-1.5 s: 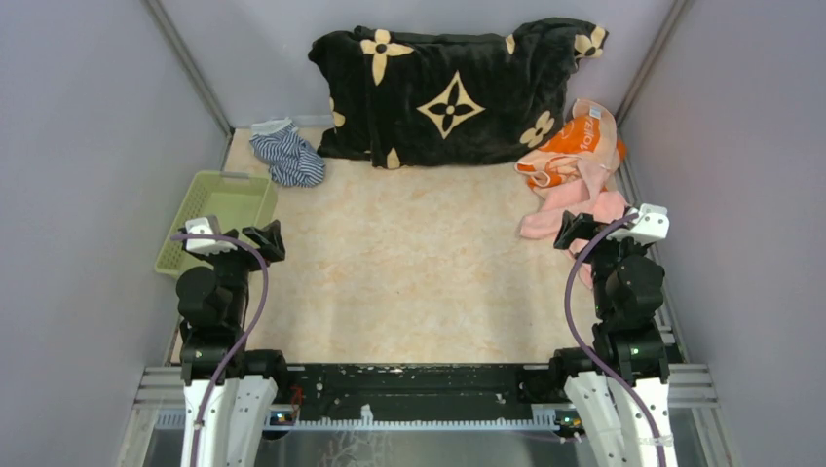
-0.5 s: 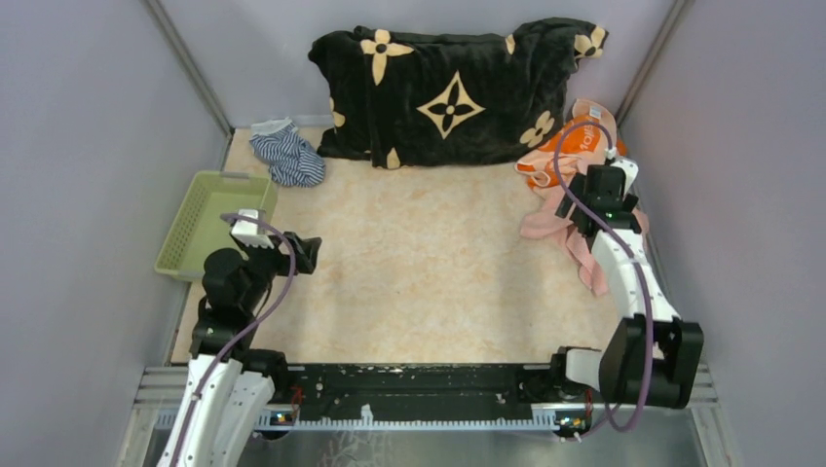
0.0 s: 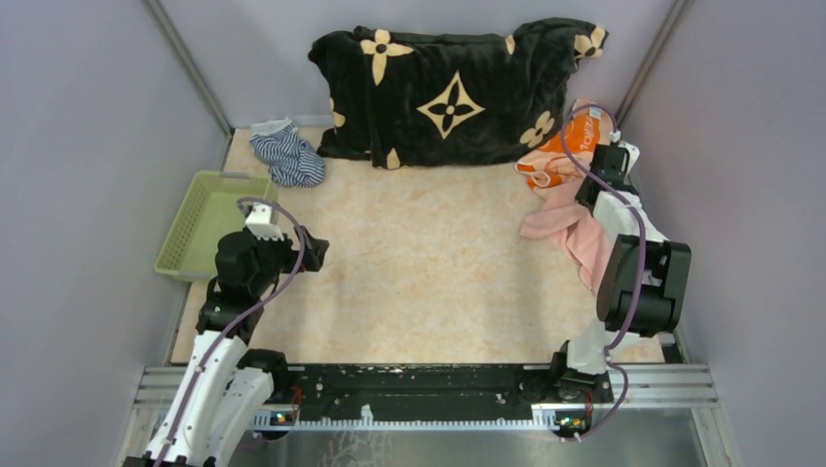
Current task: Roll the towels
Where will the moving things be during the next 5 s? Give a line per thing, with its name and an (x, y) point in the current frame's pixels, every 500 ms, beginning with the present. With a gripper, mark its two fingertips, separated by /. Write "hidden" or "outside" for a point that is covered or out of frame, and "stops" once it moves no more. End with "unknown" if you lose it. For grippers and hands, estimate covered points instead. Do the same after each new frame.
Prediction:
pink towel: (581, 224) (530, 241) (480, 257) (445, 268) (445, 268) (445, 268) (443, 269) (427, 271) (418, 249) (417, 242) (417, 241)
robot's left gripper: (294, 240)/(327, 241) (304, 226)/(335, 230) (313, 237)/(340, 240) (317, 264)/(341, 257) (297, 288)/(319, 278) (301, 290)/(313, 286) (302, 281)/(302, 281) (277, 258)/(277, 258) (271, 251)/(271, 251) (273, 245)/(273, 245) (277, 245)/(277, 245)
robot's right gripper: (589, 200)/(590, 200) (516, 190)/(517, 190) (349, 175)/(367, 168) (468, 240)/(497, 235) (504, 263)/(533, 266) (502, 257)/(531, 261) (523, 259)/(552, 267) (548, 282)/(570, 294) (537, 250)/(550, 256) (557, 236)/(574, 245) (555, 261)/(567, 268)

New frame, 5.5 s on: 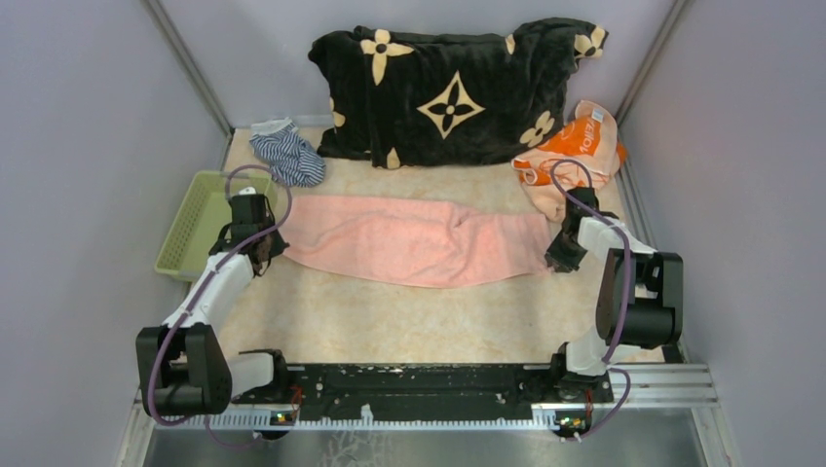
pink towel: (417, 241) (428, 228) (407, 203) (419, 271) (432, 281) (432, 274) (432, 266) (432, 260) (431, 265) (435, 261) (433, 244)
robot's left gripper: (277, 245)/(277, 245) (255, 200)/(255, 200) (200, 163)/(200, 163) (202, 190)/(202, 190) (280, 216)/(280, 216) (292, 176)/(292, 176) (282, 199)/(282, 199) (271, 251)/(271, 251) (280, 275)/(280, 275) (273, 246)/(273, 246) (274, 183)/(274, 183)
robot's right gripper: (552, 267)/(557, 270) (582, 223)/(583, 223) (635, 187)/(636, 187) (653, 213)/(654, 214) (592, 235)/(593, 235) (593, 194)/(594, 195) (594, 225)/(595, 226) (594, 283)/(595, 284) (586, 311)/(587, 311) (595, 269)/(596, 270) (596, 207)/(596, 207)

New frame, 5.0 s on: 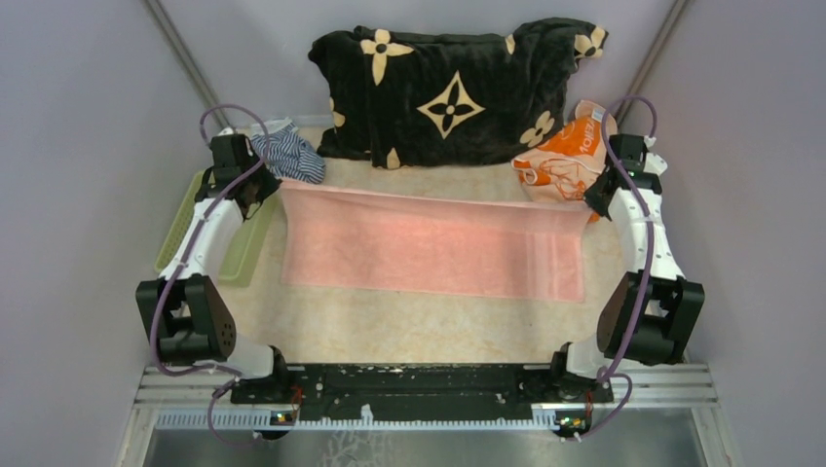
pink towel: (432, 243) (432, 253) (432, 262) (433, 265) (434, 265) (436, 264) (437, 261) stops
robot's left gripper: (274, 183)/(274, 183) (277, 237)/(277, 237) (282, 270)/(282, 270) (277, 267)/(277, 267) (280, 283)/(283, 281) (272, 238)/(288, 227) (309, 238)/(316, 234) (304, 234)/(316, 228) (286, 233)/(304, 227) (291, 250)/(310, 245) (292, 248)/(312, 243)
robot's right gripper: (596, 207)/(596, 208) (597, 269)/(597, 269) (588, 303)/(588, 304) (592, 302)/(593, 303) (585, 300)/(593, 309) (582, 248)/(601, 266) (556, 236)/(572, 252) (563, 223)/(578, 238) (575, 241)/(595, 254) (579, 261)/(595, 270) (577, 264)/(582, 266)

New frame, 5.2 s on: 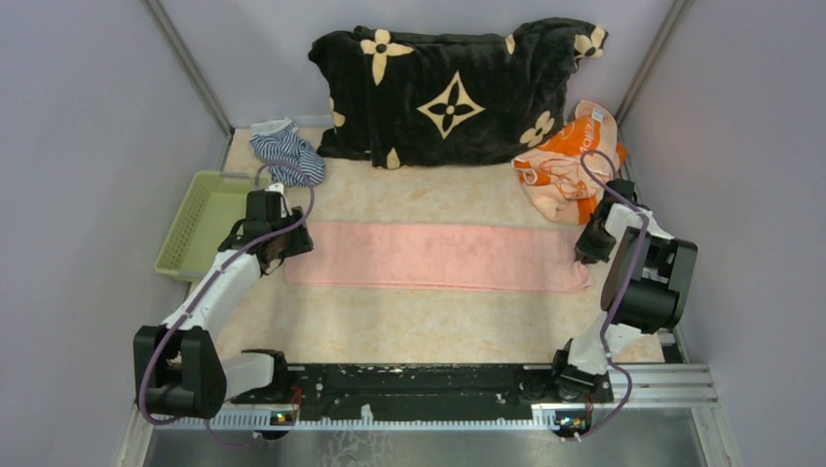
pink towel: (439, 257) (478, 257) (462, 256) (435, 255) (429, 255) (423, 255) stops
robot's left gripper: (292, 247)/(311, 242) (297, 247)/(316, 242) (316, 253)/(332, 248) (328, 256)/(339, 252) (339, 264)/(346, 261) (343, 268)/(348, 266) (345, 269)/(349, 267) (344, 269)/(350, 266) (325, 260)/(339, 256) (368, 256)/(378, 254) (352, 254)/(367, 251)
robot's right gripper: (581, 263)/(582, 263) (635, 247)/(637, 248) (523, 231)/(524, 231) (437, 229)/(438, 229) (411, 227)/(412, 227) (392, 236)/(392, 236) (379, 234)/(380, 234) (368, 243)/(375, 245) (390, 242)/(407, 246) (460, 250)/(475, 256) (462, 258)/(478, 262)

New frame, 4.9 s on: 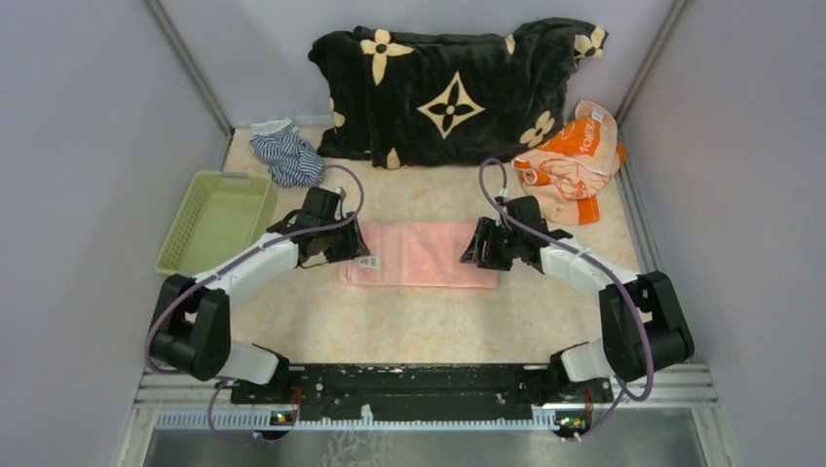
pink towel: (419, 254) (419, 254) (419, 253) (418, 253) (407, 252) (397, 252) (387, 253) (382, 252) (369, 252) (358, 249) (353, 247)
robot's left gripper: (354, 255)/(368, 252) (347, 261)/(362, 258) (354, 257)/(362, 256) (357, 246)/(357, 246) (345, 247)/(345, 247) (334, 241)/(334, 241) (326, 253)/(326, 253) (317, 239)/(317, 239) (307, 246)/(307, 246) (296, 226)/(296, 226) (273, 225)/(295, 224)
robot's right gripper: (462, 259)/(478, 263) (463, 258)/(480, 261) (466, 256)/(483, 258) (468, 256)/(486, 259) (464, 259)/(482, 262) (462, 265)/(480, 267) (452, 257)/(468, 260) (450, 258)/(465, 261) (428, 258)/(442, 259) (416, 261)/(429, 262) (398, 256)/(411, 256)

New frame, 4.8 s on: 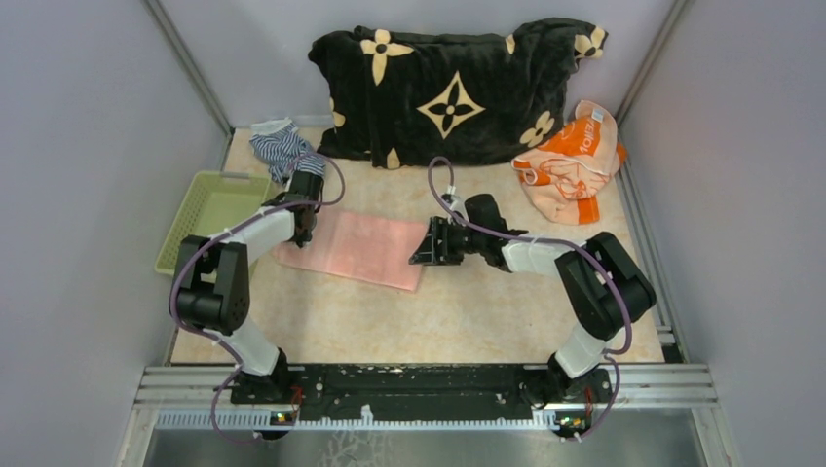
pink towel: (352, 248) (353, 246) (354, 244) (373, 250) (393, 255) (397, 255) (402, 254) (407, 253) stops
robot's left gripper: (279, 236)/(294, 236) (287, 220)/(305, 218) (289, 227)/(306, 224) (315, 211)/(334, 211) (355, 191)/(381, 194) (339, 240)/(366, 238) (386, 207)/(409, 208) (361, 205)/(385, 204) (344, 303)/(368, 293) (331, 302)/(356, 278) (341, 305)/(365, 282)
robot's right gripper: (409, 261)/(422, 262) (386, 263)/(398, 265) (393, 244)/(406, 247) (408, 248)/(422, 249) (415, 285)/(433, 280) (431, 292)/(443, 288) (419, 317)/(430, 312) (413, 297)/(427, 286) (410, 328)/(421, 312) (391, 320)/(403, 304) (401, 320)/(409, 307)

